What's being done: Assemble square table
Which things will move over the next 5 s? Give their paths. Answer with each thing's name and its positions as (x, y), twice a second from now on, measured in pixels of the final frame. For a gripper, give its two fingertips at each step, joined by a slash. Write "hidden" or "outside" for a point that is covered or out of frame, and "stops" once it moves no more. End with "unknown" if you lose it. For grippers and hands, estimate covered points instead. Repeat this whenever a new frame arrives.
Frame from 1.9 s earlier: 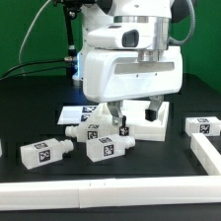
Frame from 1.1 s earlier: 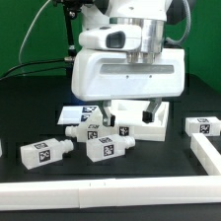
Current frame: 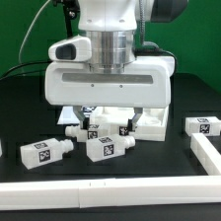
white table leg with tags: (109, 148) (108, 147) (107, 147) (103, 146) (118, 133) (86, 106) (77, 101) (53, 105) (29, 110) (27, 120) (26, 124)
white table leg with tags: (89, 133) (89, 133) (89, 133) (86, 133) (77, 132) stops
gripper: (89, 129)/(127, 131) (87, 132)/(124, 136) (82, 140)/(116, 146) (87, 142)/(109, 146) (116, 131)/(132, 133) (75, 99)/(91, 98) (74, 100)/(90, 99) (19, 102)/(33, 101) (19, 115)/(33, 114) (17, 122)/(33, 122) (22, 112)/(54, 109)

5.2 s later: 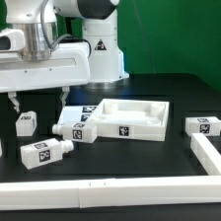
white table leg with tags: (76, 132) (76, 132) (76, 132) (76, 132) (76, 132) (76, 132) (75, 136) (73, 137) stops
gripper: (23, 111)/(56, 107) (40, 115)/(70, 109) (41, 116)/(70, 110) (51, 118)/(74, 111) (58, 127)/(81, 119) (58, 128)/(78, 122) (67, 125)/(69, 124) (62, 124)/(62, 124) (59, 127)/(72, 122) (59, 131)/(82, 122) (54, 133)/(79, 124)

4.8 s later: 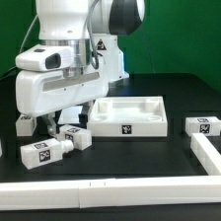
white table leg with tags: (72, 137) (71, 138) (70, 137) (68, 135) (68, 126) (64, 125) (63, 124) stops
gripper: (57, 133)/(81, 124) (55, 133)/(74, 126) (58, 132)/(69, 129) (58, 132)/(68, 128) (56, 119)/(66, 116) (51, 117)/(63, 117) (54, 117)/(66, 116) (49, 114)/(77, 112) (67, 105)/(98, 103) (83, 117)/(112, 116) (91, 117)/(104, 116)

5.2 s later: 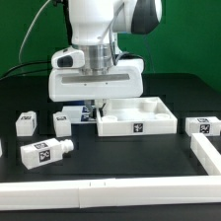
white square tabletop: (134, 117) (138, 117) (142, 118) (147, 122) (142, 124) (143, 131) (150, 142) (157, 153) (160, 158) (161, 160) (161, 161)
gripper: (95, 117)/(99, 117) (104, 116)/(106, 115) (102, 116)/(105, 116) (105, 125)/(107, 125) (101, 125)/(104, 124) (104, 131)/(106, 131) (104, 135)/(106, 135) (104, 156)/(107, 155) (105, 159)/(108, 158) (105, 164)/(109, 163) (100, 149)/(126, 147)

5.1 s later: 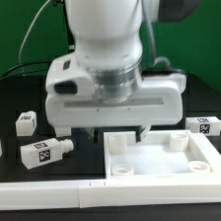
gripper: (101, 139)/(136, 138) (107, 131)/(146, 134) (120, 108)/(152, 119) (135, 105)/(162, 116) (155, 98)/(179, 108) (167, 105)/(186, 114) (175, 104)/(188, 114) (169, 108)/(180, 114) (174, 109)/(180, 119) (183, 112)/(190, 124) (192, 115)/(201, 128)

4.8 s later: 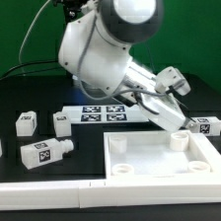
white table leg with tags: (205, 126) (205, 126) (202, 125) (189, 114) (179, 105) (176, 98) (180, 86) (195, 88) (195, 91) (190, 93) (181, 105)
gripper: (187, 113)/(194, 126) (193, 117)/(202, 130) (194, 120)/(197, 126) (170, 98)/(175, 102) (161, 92)/(168, 94) (170, 89)/(180, 89) (177, 76)/(192, 74) (186, 77)/(203, 74) (197, 81)/(216, 78) (179, 81)/(201, 80) (167, 92)/(188, 91)

